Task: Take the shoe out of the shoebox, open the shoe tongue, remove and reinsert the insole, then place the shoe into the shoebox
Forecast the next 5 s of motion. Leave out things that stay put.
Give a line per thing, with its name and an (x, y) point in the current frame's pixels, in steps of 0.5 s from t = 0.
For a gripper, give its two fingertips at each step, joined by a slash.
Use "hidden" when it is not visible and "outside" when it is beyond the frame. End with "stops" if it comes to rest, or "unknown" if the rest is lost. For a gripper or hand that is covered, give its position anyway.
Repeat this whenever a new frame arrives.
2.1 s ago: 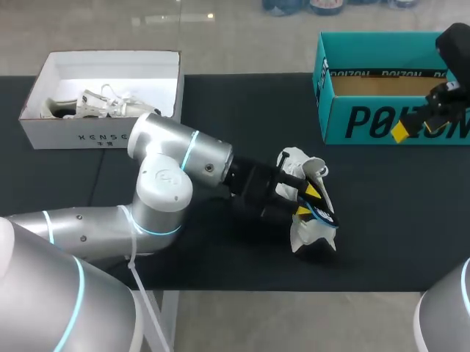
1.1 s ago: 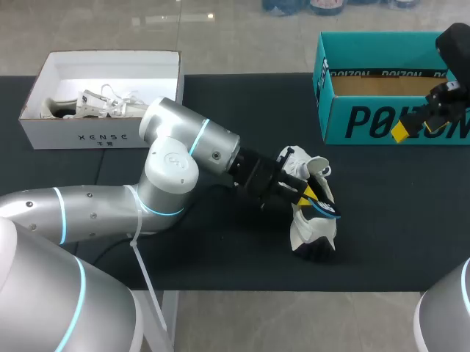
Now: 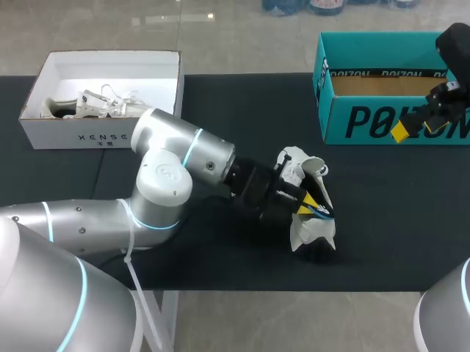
robot's left gripper: (317, 210)/(316, 212) (315, 206)/(315, 207) (317, 211)/(315, 215) (316, 185)/(300, 214) (311, 185)/(285, 217) (309, 186)/(278, 212) (309, 190)/(277, 214) (317, 194)/(296, 204) (310, 215)/(310, 215) (316, 228)/(316, 228) (322, 224)/(322, 224)

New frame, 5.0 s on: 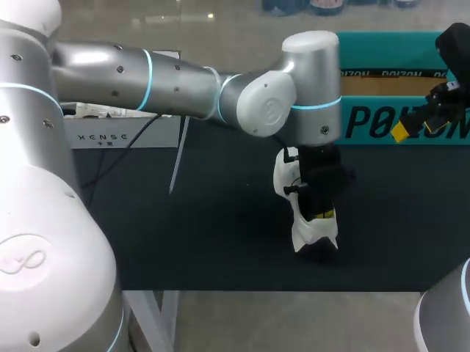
robot's left gripper: (322, 224)/(322, 224) (320, 222)/(320, 222) (320, 232)/(320, 232) (310, 211)/(310, 211) (307, 194)/(307, 194) (312, 198)/(312, 198) (319, 201)/(297, 206) (325, 201)/(291, 209) (326, 185)/(291, 194) (313, 158)/(282, 169) (303, 172)/(297, 174)

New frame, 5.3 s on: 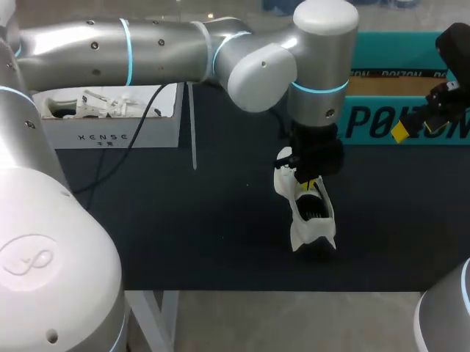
robot's left gripper: (305, 188)/(304, 188) (301, 196)/(301, 196) (295, 213)/(295, 213) (293, 213)/(293, 213) (297, 213)/(297, 213) (304, 220)/(304, 220) (312, 212)/(302, 229) (315, 210)/(306, 239) (324, 220)/(321, 251) (324, 217)/(323, 250) (317, 213)/(316, 246)
robot's right gripper: (395, 139)/(425, 130) (395, 139)/(425, 130) (395, 139)/(426, 130) (395, 139)/(426, 130) (423, 130)/(454, 122) (430, 135)/(460, 127) stops

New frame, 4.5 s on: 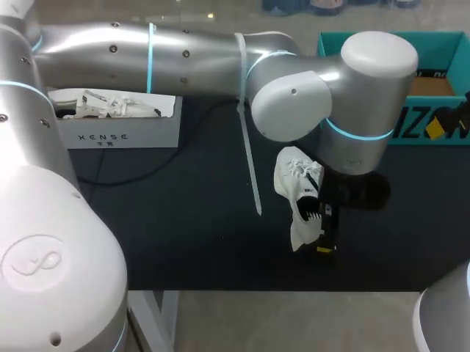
white and black sneaker: (305, 202) (305, 202) (305, 202) (305, 202) (305, 200) (306, 193) (301, 176) (272, 148) (221, 140) (210, 138) (208, 134)
black insole with blue edge: (306, 203) (306, 203) (306, 203) (306, 203) (306, 201) (307, 194) (301, 177) (272, 150) (220, 143) (208, 141) (205, 137)
robot's left gripper: (324, 217)/(323, 250) (317, 213)/(316, 246) (319, 217)/(318, 249) (318, 219)/(318, 245) (318, 229)/(318, 232) (320, 222)/(319, 225) (289, 200)/(287, 202) (238, 165)/(235, 167) (180, 149)/(177, 150) (160, 146)/(157, 147) (159, 146)/(156, 147)

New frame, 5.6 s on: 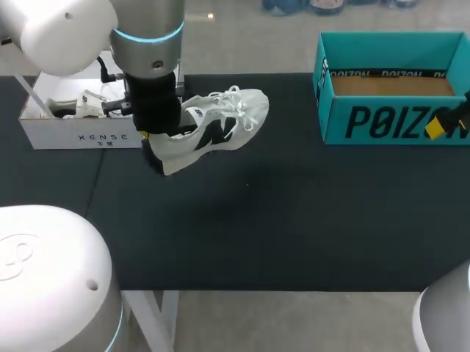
white and black sneaker: (205, 129) (150, 106) (97, 87) (76, 78) (79, 78) (84, 88) (85, 88) (86, 81) (82, 61) (77, 43) (85, 48)
black insole with blue edge: (202, 132) (147, 109) (94, 91) (74, 82) (77, 82) (82, 92) (83, 92) (84, 85) (80, 65) (76, 47) (83, 52)
robot's left gripper: (151, 134)/(147, 135) (93, 95)/(89, 95) (29, 73)/(25, 73) (9, 64)/(6, 64) (17, 65)/(14, 65) (26, 77)/(23, 77) (26, 78)/(23, 78) (28, 75)/(26, 75) (20, 46)/(17, 46) (13, 29)/(10, 28) (21, 27)/(18, 27)

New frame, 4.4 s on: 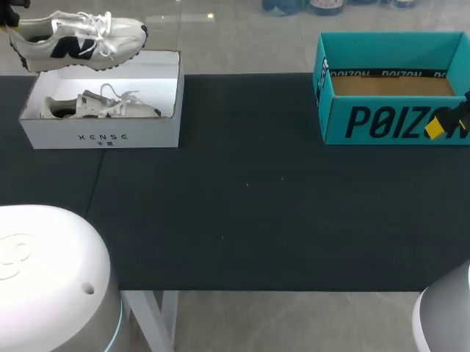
white and black sneaker: (76, 42) (83, 47) (91, 52) (100, 62) (108, 79) (111, 82) stops
black insole with blue edge: (74, 46) (82, 51) (89, 56) (97, 66) (105, 82) hidden hidden hidden hidden hidden hidden
robot's left gripper: (14, 30)/(11, 30) (20, 28)/(17, 27) (30, 35)/(27, 35) (49, 53)/(46, 53) (58, 67)/(56, 67) (65, 72)/(61, 72) (73, 60)/(47, 58) (81, 56)/(49, 55) (74, 62)/(41, 60) (74, 64)/(41, 62) (72, 79)/(38, 80)

